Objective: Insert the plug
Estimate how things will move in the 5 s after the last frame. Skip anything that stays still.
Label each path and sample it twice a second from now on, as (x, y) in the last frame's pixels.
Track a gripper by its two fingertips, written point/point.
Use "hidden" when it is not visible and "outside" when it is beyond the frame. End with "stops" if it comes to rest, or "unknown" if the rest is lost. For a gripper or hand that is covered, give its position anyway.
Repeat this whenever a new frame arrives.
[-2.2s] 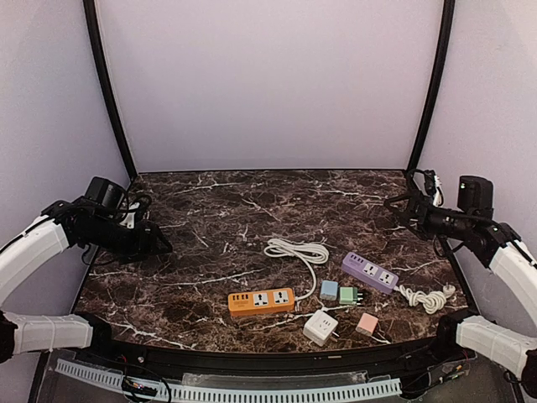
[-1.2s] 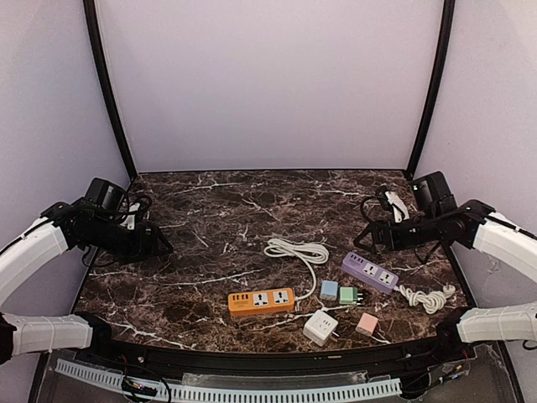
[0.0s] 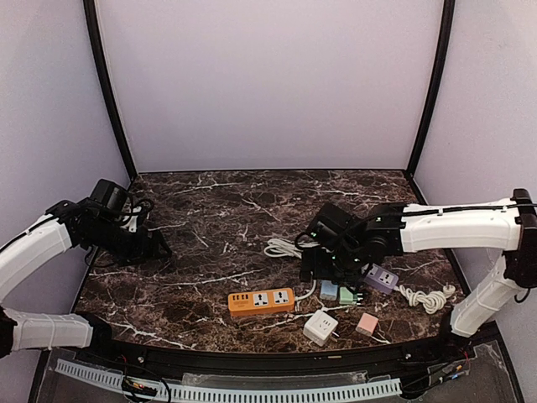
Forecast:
blue charger plug: (329, 290) hidden hidden hidden hidden hidden hidden hidden hidden (327, 233) (321, 222)
robot's left gripper: (146, 260)/(171, 254) (146, 260)/(172, 258) (146, 260)/(172, 258) (146, 260)/(172, 258) (146, 260)/(172, 258) (147, 261)/(173, 258) (147, 261)/(173, 259) (145, 258)/(173, 255) (141, 253)/(170, 250) (143, 243)/(171, 238) (163, 228)/(185, 215)
robot's right gripper: (301, 276)/(336, 280) (304, 287)/(336, 294) (317, 299)/(343, 304) (315, 294)/(337, 299) (319, 291)/(334, 296) (317, 289)/(336, 295) (320, 289)/(335, 294) (325, 288)/(340, 291) (325, 270)/(341, 271) (323, 248)/(338, 246) (317, 226)/(329, 220)

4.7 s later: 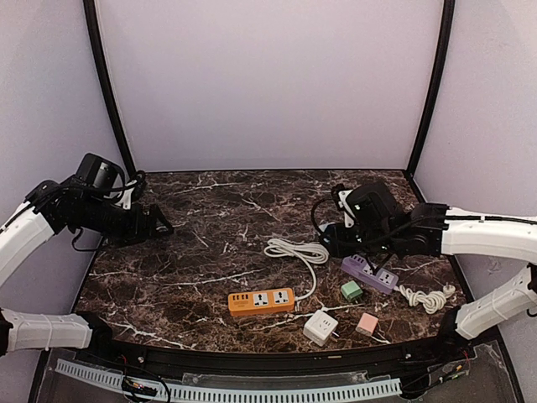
blue charger plug: (327, 233) (318, 217) (296, 223) (279, 232) (274, 238) (271, 241) (270, 243) (269, 244) (265, 244) (256, 241) (241, 221)
robot's left gripper: (146, 238)/(173, 231) (175, 223)/(194, 207) (200, 214)/(214, 196) (238, 223)/(253, 210) (255, 231)/(268, 220) (258, 241)/(272, 232) (262, 245)/(275, 239) (266, 243)/(271, 240) (262, 243)/(268, 240) (251, 242)/(257, 240) (231, 217)/(238, 219)
robot's right gripper: (321, 239)/(335, 236) (313, 225)/(325, 217) (286, 240)/(293, 229) (277, 244)/(283, 231) (272, 253)/(276, 238) (270, 255)/(274, 241) (267, 254)/(272, 240) (267, 255)/(272, 240) (263, 261)/(275, 232) (279, 258)/(297, 225) (308, 252)/(331, 221)

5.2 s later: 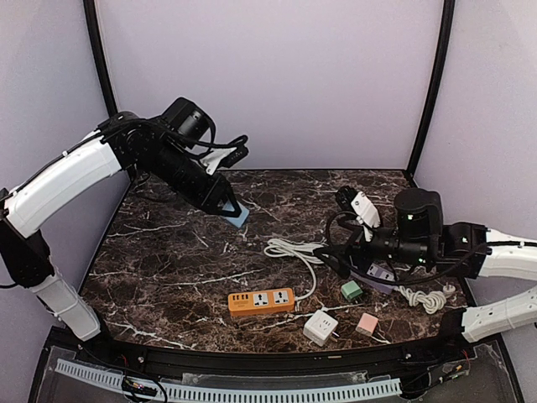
blue charger plug: (235, 213) (256, 240) (274, 267) (282, 278) (284, 285) (284, 289) (283, 293) (282, 294) (282, 295) (279, 291) (257, 265)
orange power strip: (261, 301) (261, 301) (261, 301) (261, 301) (261, 301) (261, 301) (261, 301) (261, 301) (260, 301) (257, 298) (239, 276)
robot's left gripper: (232, 211)/(238, 214) (256, 248)/(261, 253) (274, 259)/(277, 266) (283, 278)/(285, 287) (284, 282)/(286, 291) (283, 286)/(284, 294) (280, 290)/(282, 298) (280, 292)/(281, 300) (280, 291)/(281, 300) (276, 286)/(278, 294) (254, 260)/(258, 266)
robot's right gripper: (314, 252)/(337, 223) (327, 259)/(352, 234) (343, 252)/(371, 230) (348, 242)/(377, 221) (347, 244)/(376, 223) (346, 246)/(374, 224) (346, 246)/(374, 225) (347, 245)/(375, 225) (347, 246)/(375, 226) (347, 246)/(375, 226) (343, 249)/(371, 229)

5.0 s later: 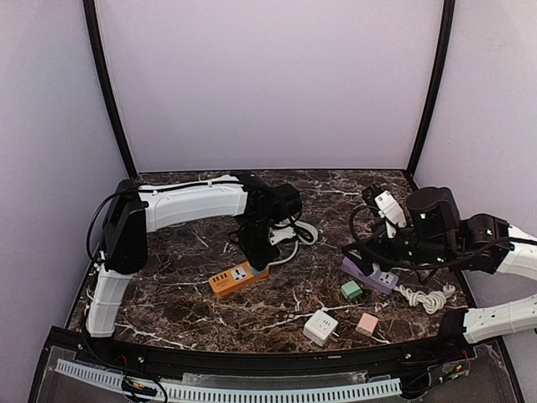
blue charger plug: (258, 265) (254, 261) (251, 257) stops
robot's left gripper: (255, 261)/(259, 268) (247, 253)/(253, 259) (248, 253)/(253, 259) (241, 253)/(256, 267) (239, 231)/(262, 249) (201, 199)/(233, 218) (156, 208)/(191, 217) (169, 237)/(201, 239) (181, 242)/(210, 242) (187, 241)/(214, 240) (191, 244)/(216, 243)
robot's right gripper: (343, 249)/(371, 228) (342, 249)/(370, 230) (339, 250)/(368, 231) (339, 248)/(368, 230) (338, 248)/(367, 230) (334, 264)/(361, 245) (327, 292)/(350, 271) (318, 328)/(341, 304) (314, 335)/(339, 310) (311, 340)/(333, 315) (314, 341)/(330, 323)

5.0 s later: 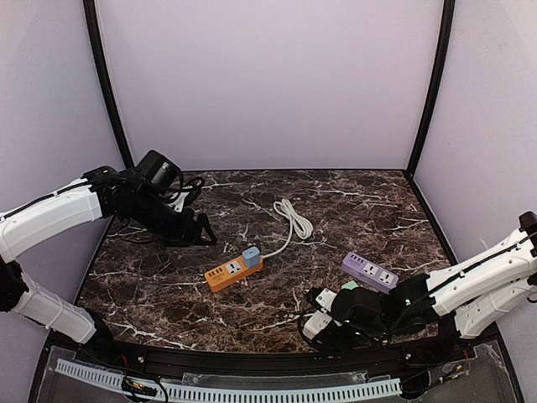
white cube adapter: (321, 327) (319, 327) (310, 309) (291, 279) (280, 252) (266, 241) (257, 240) (254, 241) (253, 242) (251, 243) (246, 239)
robot's left gripper: (190, 244)/(216, 243) (194, 244)/(219, 241) (195, 244)/(220, 239) (201, 234)/(222, 225) (218, 218)/(234, 201) (244, 232)/(255, 211) (248, 242)/(257, 225) (249, 251)/(258, 239) (247, 253)/(257, 243) (247, 254)/(258, 245) (242, 250)/(254, 244)
robot's right gripper: (313, 342)/(330, 322) (314, 339)/(327, 323) (305, 322)/(319, 304) (285, 286)/(301, 268) (274, 261)/(289, 241) (263, 255)/(277, 232) (253, 254)/(267, 229) (250, 257)/(263, 232) (249, 260)/(261, 236) (246, 262)/(265, 231) (262, 262)/(289, 227)

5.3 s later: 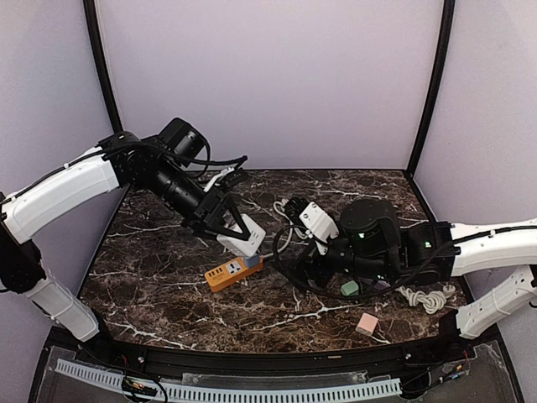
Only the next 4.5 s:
white cube adapter: (242, 236) (230, 225) (211, 226) (223, 246) (228, 253) (231, 257) stops
robot's left gripper: (235, 241)/(247, 237) (221, 225)/(234, 231) (204, 221)/(213, 238) (218, 241)/(224, 255) (225, 249)/(232, 261) stops
robot's right gripper: (273, 263)/(301, 230) (295, 251)/(323, 221) (302, 247)/(330, 218) (309, 253)/(336, 224) (312, 254)/(338, 225) (312, 255)/(337, 225) (313, 254)/(338, 224) (315, 254)/(340, 224) stops

